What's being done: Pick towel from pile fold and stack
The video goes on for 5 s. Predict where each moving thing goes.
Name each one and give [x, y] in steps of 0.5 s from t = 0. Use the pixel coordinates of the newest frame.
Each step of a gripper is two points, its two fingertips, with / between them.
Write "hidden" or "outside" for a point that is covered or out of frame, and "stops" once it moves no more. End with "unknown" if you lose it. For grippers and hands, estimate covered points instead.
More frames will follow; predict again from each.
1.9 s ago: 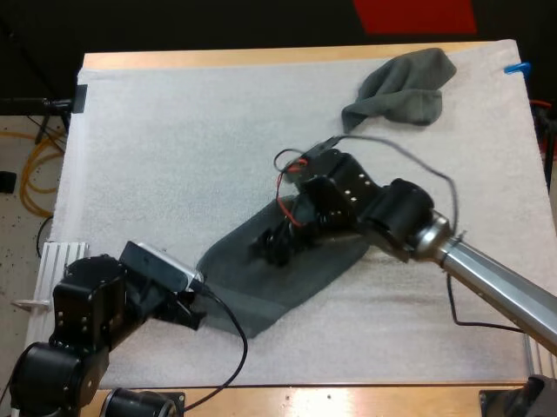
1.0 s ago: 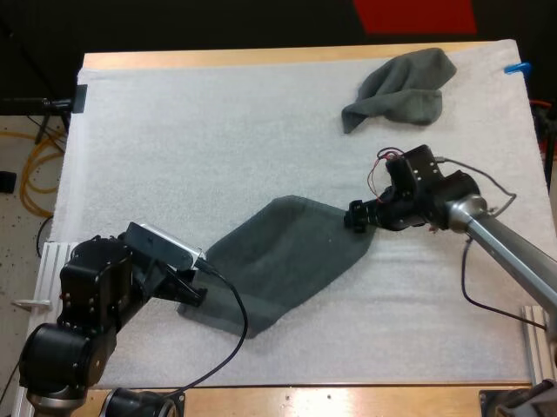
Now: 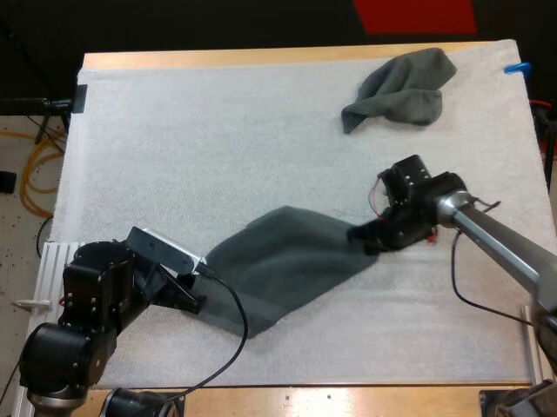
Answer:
dark grey towel: [282, 268] [297, 275] [312, 283] [319, 286] [319, 286] [319, 286] [342, 221] [355, 208] [345, 217] [330, 228] [315, 239]
robot's left gripper: [158, 243]/[198, 257] [206, 240]/[237, 253] [264, 191]/[294, 208] [297, 202]/[323, 220] [307, 217]/[330, 236] [322, 229]/[322, 229] [317, 164]/[317, 164] [276, 173]/[276, 174] [262, 240]/[263, 240] [253, 201]/[253, 201] [256, 167]/[257, 167]
robot's right gripper: [373, 243]/[374, 243] [423, 294]/[423, 294] [422, 295]/[422, 295] [422, 295]/[422, 294] [422, 294]/[422, 294] [420, 291]/[421, 291] [435, 192]/[436, 192] [437, 178]/[437, 177] [445, 253]/[446, 252] [388, 194]/[388, 194] [372, 167]/[373, 167]

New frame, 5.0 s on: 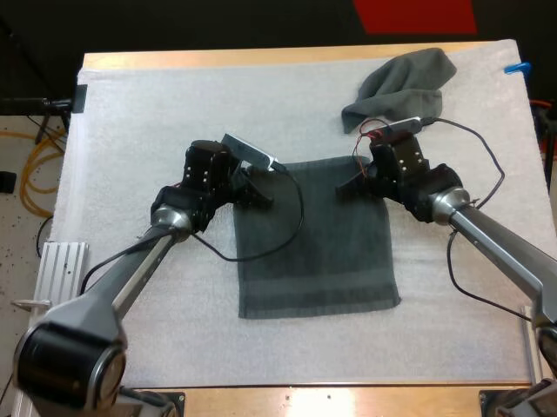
robot's left gripper: [256, 167]/[257, 167] [258, 163]/[262, 165] [233, 119]/[257, 128] [186, 149]/[215, 156] [174, 242]/[202, 249] [189, 280]/[215, 285] [191, 274]/[217, 280] [192, 275]/[217, 280] [222, 293]/[243, 293] [242, 293]/[262, 291] [260, 301]/[277, 297]
robot's right gripper: [372, 167]/[373, 167] [379, 157]/[383, 155] [390, 136]/[427, 115] [424, 143]/[472, 121] [450, 245]/[495, 222] [407, 289]/[444, 281] [375, 285]/[406, 286] [385, 284]/[395, 284] [392, 286]/[393, 286] stops

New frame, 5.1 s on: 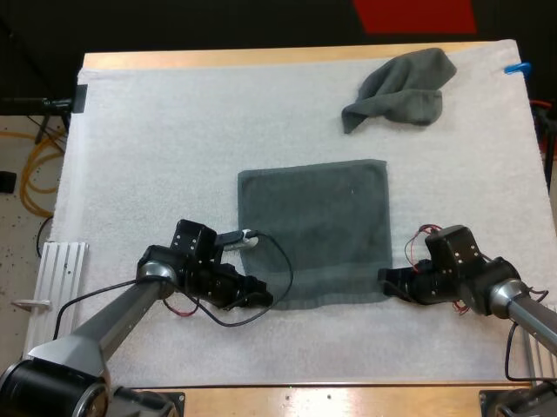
dark grey towel: [317, 235] [317, 241] [319, 262] [316, 236] [315, 230] stops
robot's left gripper: [261, 301]/[278, 296] [267, 310]/[268, 310] [272, 323]/[274, 323] [264, 250]/[265, 249] [261, 239]/[262, 239] [260, 233]/[263, 232] [253, 224]/[267, 220] [222, 199]/[244, 206] [131, 211]/[183, 222] [128, 241]/[180, 251] [129, 251]/[181, 261]
robot's right gripper: [392, 286]/[393, 286] [395, 283]/[396, 283] [405, 296]/[405, 296] [370, 236]/[371, 236] [374, 204]/[375, 204] [379, 200]/[382, 201] [353, 176]/[385, 172] [377, 164]/[415, 148] [404, 190]/[450, 167] [423, 216]/[471, 195] [398, 219]/[436, 206]

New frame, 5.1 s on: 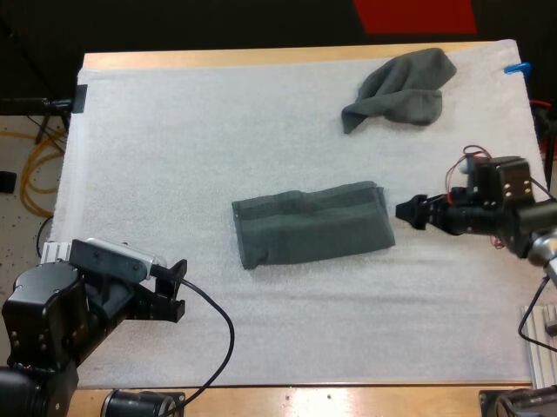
dark grey towel: [313, 226] [313, 226] [313, 226] [313, 226] [318, 228] [352, 231] [383, 233] [363, 236] [357, 238] stops
robot's left gripper: [129, 251]/[181, 261] [136, 248]/[187, 257] [154, 256]/[201, 264] [156, 255]/[202, 263] stops
robot's right gripper: [404, 214]/[439, 204] [403, 214]/[431, 213] [379, 224]/[403, 225] [365, 225]/[388, 227] [373, 229]/[380, 229] [432, 236]/[433, 235] [449, 227]/[450, 226] [370, 236]/[370, 236] [351, 243]/[351, 243] [322, 252]/[351, 239] [308, 269]/[337, 252]

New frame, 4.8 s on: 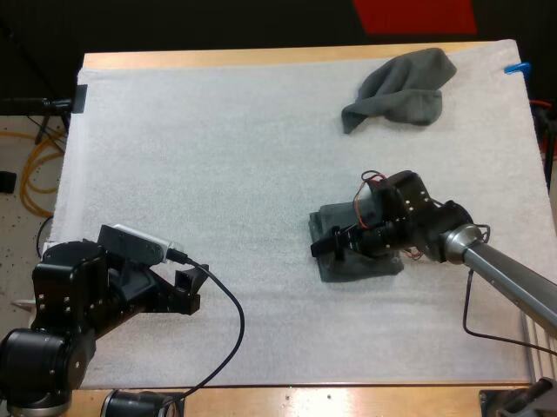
dark grey towel: [356, 241] [355, 242] [355, 242] [355, 242] [355, 242] [359, 243] [363, 244] [291, 220] [194, 223] [148, 226] [145, 228]
robot's left gripper: [159, 256]/[204, 264] [159, 254]/[204, 262] [208, 227]/[244, 235] [306, 219]/[343, 217] [326, 250]/[358, 233] [341, 259]/[374, 245] [358, 261]/[366, 259] [306, 224]/[307, 224] [172, 218]/[174, 219] [132, 220]/[147, 221] [108, 211]/[136, 211]
robot's right gripper: [318, 253]/[348, 238] [302, 280]/[330, 262] [330, 233]/[365, 194] [389, 267]/[432, 226] [403, 283]/[446, 242] [403, 284]/[446, 241] [403, 284]/[446, 241] [406, 279]/[451, 238] stops

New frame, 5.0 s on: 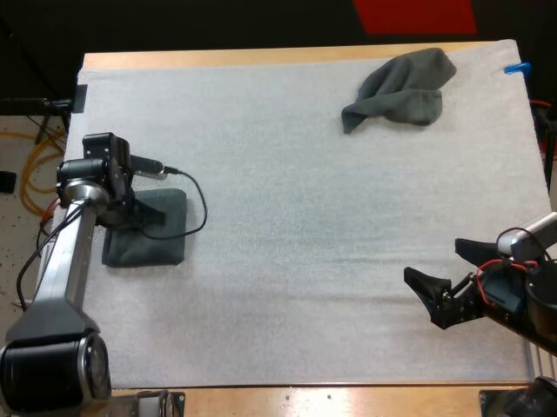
robot's left gripper: [108, 211]/[136, 211] [145, 238]/[170, 237] [130, 195]/[158, 193] [124, 173]/[154, 174] [129, 180]/[160, 184] [125, 193]/[159, 202] [96, 268]/[134, 275] [112, 340]/[147, 347] [118, 311]/[152, 317] [129, 298]/[161, 302] [129, 298]/[161, 301]
robot's right gripper: [406, 275]/[452, 236] [405, 274]/[451, 235] [402, 276]/[447, 236] [362, 241]/[405, 206] [423, 184]/[471, 167] [505, 206]/outside [530, 265]/outside [518, 299]/outside [513, 284]/outside [498, 285]/outside [499, 290]/outside

